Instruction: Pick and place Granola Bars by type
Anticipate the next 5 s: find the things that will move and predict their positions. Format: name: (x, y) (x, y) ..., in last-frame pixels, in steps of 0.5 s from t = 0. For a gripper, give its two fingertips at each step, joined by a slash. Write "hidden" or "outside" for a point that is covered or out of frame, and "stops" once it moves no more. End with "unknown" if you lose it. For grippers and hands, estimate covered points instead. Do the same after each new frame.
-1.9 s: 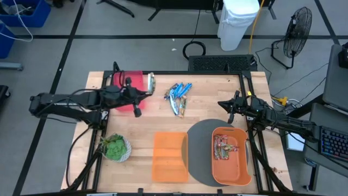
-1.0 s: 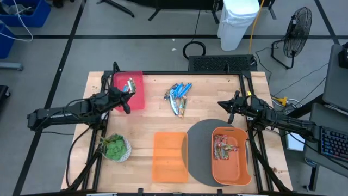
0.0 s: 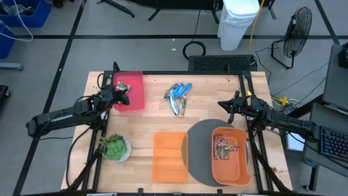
robot's left gripper: (126, 90)/(126, 90) (131, 91)/(131, 91) (130, 89)/(130, 89) (129, 88)/(129, 88) (128, 87)/(128, 87) (128, 87)/(128, 87) (127, 86)/(129, 87) (141, 85)/(141, 86) (145, 93)/(146, 94) (163, 92)/(165, 94) (177, 89)/(179, 92)

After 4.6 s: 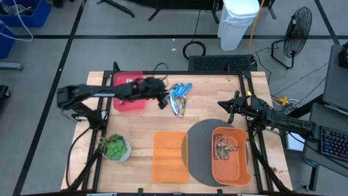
robot's left gripper: (167, 90)/(168, 93) (177, 87)/(180, 91) (176, 88)/(180, 92) (172, 89)/(176, 93) (173, 91)/(177, 95) (173, 91)/(176, 94) (173, 92)/(175, 94) (177, 92)/(177, 92) (177, 91)/(177, 92) stops

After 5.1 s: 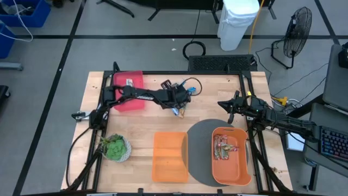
blue granola bar: (179, 87) (170, 86) (161, 85) (151, 83) (137, 81) (135, 81) (141, 81) (141, 81) (134, 81) (128, 82) (127, 83)
robot's left gripper: (175, 90)/(175, 90) (169, 91)/(169, 91) (155, 90)/(155, 90) (146, 88)/(146, 88) (130, 86)/(130, 86) (130, 87)/(130, 87) (135, 86)/(135, 86) (141, 89)/(141, 89) (128, 86)/(128, 86) stops

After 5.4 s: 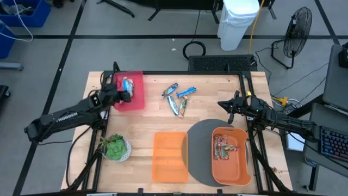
blue granola bar: (126, 85) (125, 87) hidden hidden hidden hidden hidden (129, 95) stops
blue granola bar: (123, 94) (123, 94) (124, 95) hidden hidden hidden hidden (128, 102) stops
robot's left gripper: (126, 91)/(126, 91) (122, 90)/(122, 90) (121, 95)/(121, 95) (120, 95)/(121, 95) (121, 95)/(121, 96) (121, 96)/(127, 98) (133, 92)/(138, 94) (158, 98)/(162, 101) (175, 100)/(179, 105) (180, 105)/(184, 109) (176, 103)/(181, 107)

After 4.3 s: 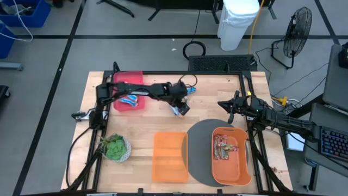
green and gold granola bar: (182, 107) (182, 107) (182, 106) (182, 106) (182, 107) (188, 118) (175, 114) (156, 108) (145, 95) (134, 83) (127, 78)
robot's left gripper: (181, 104)/(185, 108) (178, 102)/(182, 106) (175, 104)/(179, 108) (178, 108)/(178, 109) (180, 106)/(180, 107) (183, 119)/(183, 119) (174, 116)/(174, 116) (156, 111)/(156, 111) (143, 98)/(143, 99) (135, 86)/(135, 86) (129, 79)/(129, 80)

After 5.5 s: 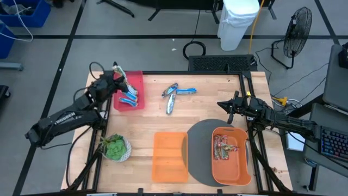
green and gold granola bar: (120, 74) (127, 76) (130, 78) hidden hidden hidden (137, 85) stops
robot's left gripper: (123, 77)/(123, 77) (129, 74)/(129, 74) (135, 84)/(135, 84) (135, 88)/(136, 88) (136, 85)/(138, 85) (143, 91)/(144, 93) (141, 105)/(142, 108) (138, 108)/(138, 111) stops

